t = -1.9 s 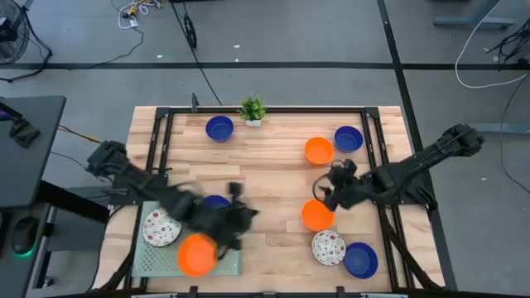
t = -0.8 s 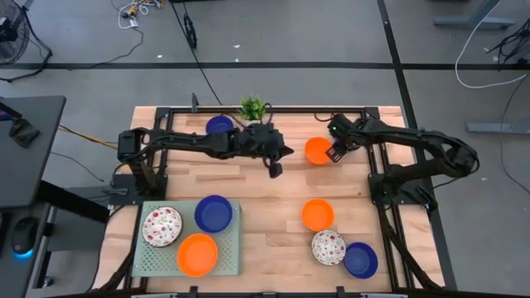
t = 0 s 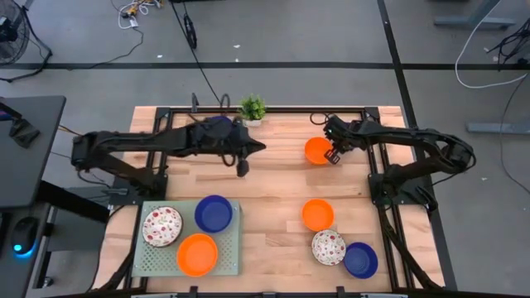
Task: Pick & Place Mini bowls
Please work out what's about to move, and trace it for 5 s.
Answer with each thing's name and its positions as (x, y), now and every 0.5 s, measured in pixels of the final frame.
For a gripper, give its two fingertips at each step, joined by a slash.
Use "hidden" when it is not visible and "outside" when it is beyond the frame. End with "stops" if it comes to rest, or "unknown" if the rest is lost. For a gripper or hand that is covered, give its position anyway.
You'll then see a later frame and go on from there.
blue bowl: hidden (331, 142) (301, 210) (292, 216) (288, 220) (279, 218) (267, 205) (255, 191) (239, 198) (223, 204) (213, 209)
robot's left gripper: (266, 147)/(266, 148) (261, 162)/(261, 163) (281, 213)/(279, 215) (286, 214)/(279, 226) (282, 221)/(278, 227) (274, 234)/(273, 235) (282, 227)/(282, 227) (250, 212)/(250, 212) (216, 230)/(216, 230) (214, 233)/(214, 233) (218, 227)/(218, 229)
robot's right gripper: (338, 144)/(339, 144) (325, 152)/(325, 152) (311, 224)/(311, 224) (304, 230)/(304, 230) (302, 230)/(302, 230) (293, 236)/(289, 230) (322, 261)/(315, 253) (323, 267)/(318, 262) stops

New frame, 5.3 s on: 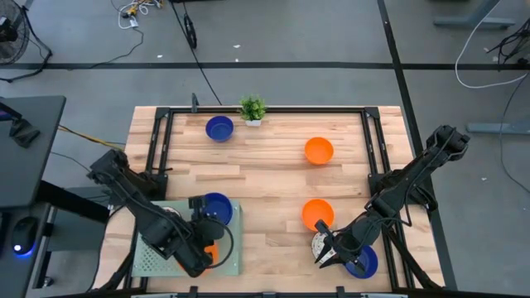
robot's left gripper: (218, 223)/(218, 230) (227, 222)/(227, 226) (281, 225)/(280, 226) (318, 187)/(318, 188) (319, 174)/(318, 181) (318, 163)/(317, 174) (316, 155)/(315, 165) (317, 145)/(316, 156) (271, 136)/(271, 140) (223, 134)/(223, 135) (213, 149)/(213, 150)
robot's right gripper: (320, 268)/(316, 263) (320, 268)/(316, 263) (321, 244)/(319, 239) (341, 252)/(338, 247) (337, 254)/(335, 249) (333, 258)/(331, 253) (333, 260)/(331, 254) (322, 210)/(324, 206) (309, 170)/(311, 166) (307, 159)/(311, 152) (309, 162)/(312, 157)

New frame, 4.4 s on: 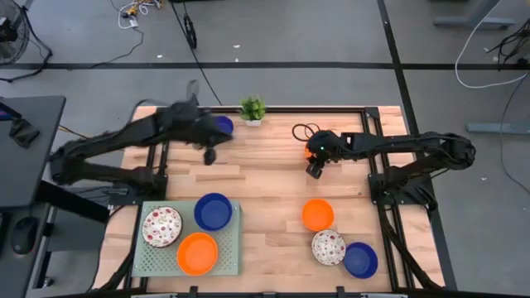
orange bowl: (319, 151) hidden hidden (276, 187) (280, 209) (281, 210) (283, 204) (283, 203) (280, 198) (272, 199) (258, 210)
robot's left gripper: (233, 137)/(234, 138) (212, 144)/(212, 145) (216, 159)/(216, 160) (224, 178)/(223, 179) (258, 192)/(256, 200) (276, 205)/(271, 216) (274, 209)/(268, 219) (275, 204)/(270, 214) (275, 204)/(272, 210) (274, 201)/(273, 202) (280, 194)/(279, 195)
robot's right gripper: (307, 159)/(311, 152) (309, 161)/(312, 155) (300, 164)/(301, 164) (279, 203)/(279, 203) (286, 226)/(286, 225) (289, 225)/(289, 225) (289, 218)/(288, 218) (289, 219)/(289, 219) (284, 214)/(284, 213) (280, 204)/(279, 202) (293, 196)/(291, 187)

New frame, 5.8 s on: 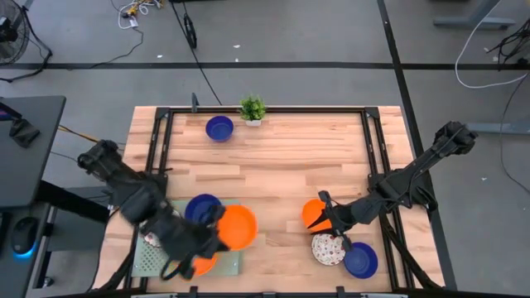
orange bowl: (235, 227) (206, 245) (197, 252) (195, 252) (197, 252) (202, 253) stops
robot's left gripper: (231, 248)/(230, 249) (196, 272)/(196, 272) (198, 274)/(198, 275) (200, 262)/(200, 273) (200, 272)/(200, 273) (201, 266)/(200, 275) (202, 267)/(201, 278) (202, 275)/(202, 276) (204, 265)/(202, 278) (203, 275)/(203, 276) (208, 268)/(207, 275)

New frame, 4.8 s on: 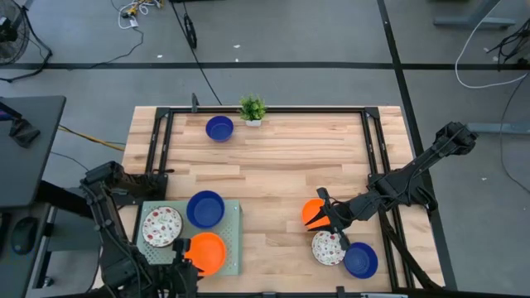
floral patterned bowl: (329, 248) (329, 248) (329, 248) (329, 248) (329, 248) (327, 246) (326, 244) (325, 242) (321, 245) (311, 248) (298, 242)
robot's left gripper: (203, 272)/(203, 277) (226, 261)/(226, 262) (282, 230)/(282, 231) (301, 183)/(301, 183) (311, 185)/(311, 185) (304, 169)/(304, 169) (281, 161)/(281, 162) (272, 162)/(272, 163) (273, 174)/(273, 176) (274, 192)/(268, 206) (269, 212)/(260, 226)
robot's right gripper: (308, 230)/(306, 225) (309, 231)/(307, 226) (332, 252)/(331, 250) (332, 271)/(330, 268) (331, 274)/(327, 265) (331, 266)/(331, 262) (330, 265)/(329, 263) (328, 262)/(326, 255) (326, 260)/(325, 259) (317, 263)/(317, 263) (311, 257)/(311, 256)

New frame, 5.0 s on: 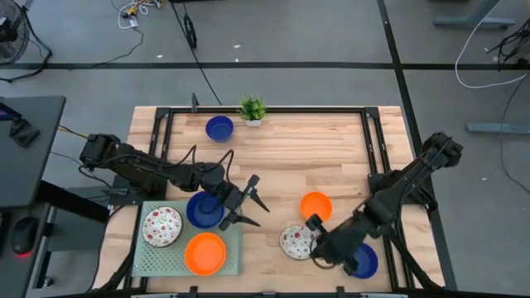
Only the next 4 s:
floral patterned bowl: (298, 242) (282, 218) (277, 215) (282, 216) (286, 217) (287, 189) (287, 177) stops
robot's left gripper: (269, 212)/(260, 226) (271, 209)/(261, 225) (269, 213)/(261, 225) (268, 215)/(261, 225) (275, 207)/(268, 221) (287, 191)/(283, 204) (283, 184)/(280, 193) (281, 181)/(279, 188) (279, 188)/(278, 189)
robot's right gripper: (311, 257)/(311, 256) (297, 231)/(296, 231) (291, 224)/(291, 224) (295, 226)/(295, 226) (298, 226)/(298, 226) (292, 197)/(292, 197) (292, 192)/(292, 191) stops

